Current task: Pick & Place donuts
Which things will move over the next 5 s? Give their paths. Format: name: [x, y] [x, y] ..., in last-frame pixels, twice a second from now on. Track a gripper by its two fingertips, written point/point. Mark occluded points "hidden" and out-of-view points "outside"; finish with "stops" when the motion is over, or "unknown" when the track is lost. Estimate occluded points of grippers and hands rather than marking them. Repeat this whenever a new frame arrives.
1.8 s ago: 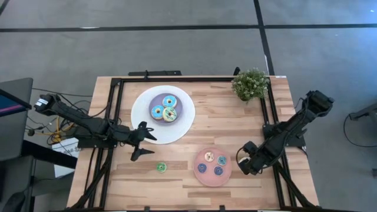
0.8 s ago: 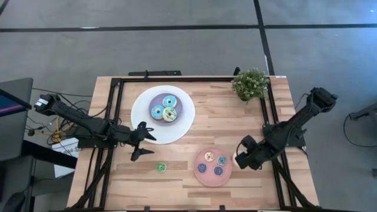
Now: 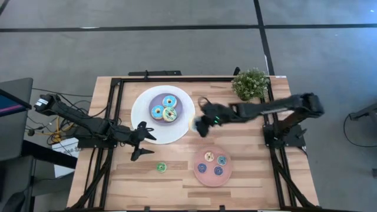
large white-iced donut with orange underside: [196, 123] [168, 102] [166, 103] [165, 104] [163, 105] [163, 106] stops
robot's right gripper: [196, 124]/[199, 120] [169, 103]/[172, 99] [163, 103]/[166, 99] [165, 104]/[168, 100] [164, 105]/[168, 99] [163, 106]/[167, 100] [163, 106]/[167, 100] [164, 106]/[168, 100] [168, 104]/[172, 98] [185, 117]/[188, 110] [216, 130]/[220, 124]

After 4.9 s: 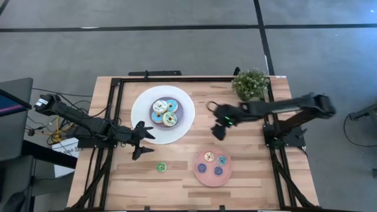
small green donut: [161, 167] [161, 167] [161, 167] hidden hidden hidden hidden hidden hidden [207, 164] hidden
robot's left gripper: [156, 139]/[155, 150] [158, 135]/[158, 147] [162, 144]/[163, 156] [162, 159]/[162, 172] [161, 160]/[161, 172] [162, 162]/[162, 174] [163, 162]/[162, 174] [162, 164]/[162, 173] [178, 159]/[177, 168] [205, 153]/[204, 163] [215, 168]/[213, 177]
robot's right gripper: [210, 128]/[214, 122] [227, 135]/[231, 129] [229, 138]/[234, 131] [231, 141]/[234, 135] stops

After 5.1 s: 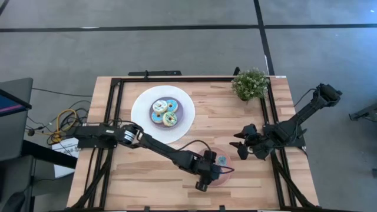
robot's left gripper: [216, 169]/[213, 178] [214, 167]/[212, 176] [217, 167]/[215, 176] [212, 166]/[210, 175] [210, 164]/[209, 173] [210, 166]/[209, 175] [210, 158]/[208, 172] [197, 145]/[193, 159] [182, 131]/[181, 144] [163, 118]/[164, 131] [153, 115]/[155, 128]
robot's right gripper: [230, 143]/[233, 136] [230, 144]/[234, 137] [230, 144]/[234, 137] [230, 144]/[234, 137] [230, 144]/[234, 137] [230, 144]/[234, 137] [230, 144]/[234, 137] [230, 144]/[234, 137] [230, 144]/[234, 137] [229, 140]/[232, 133] [228, 135]/[232, 129]

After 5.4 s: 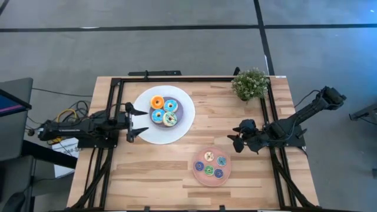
robot's right gripper: [228, 136]/[232, 130] [228, 136]/[233, 130] [228, 131]/[233, 125] [228, 129]/[228, 129] [225, 126]/[225, 126] [232, 124]/[232, 124] [236, 126]/[236, 126] [237, 128]/[237, 128] stops

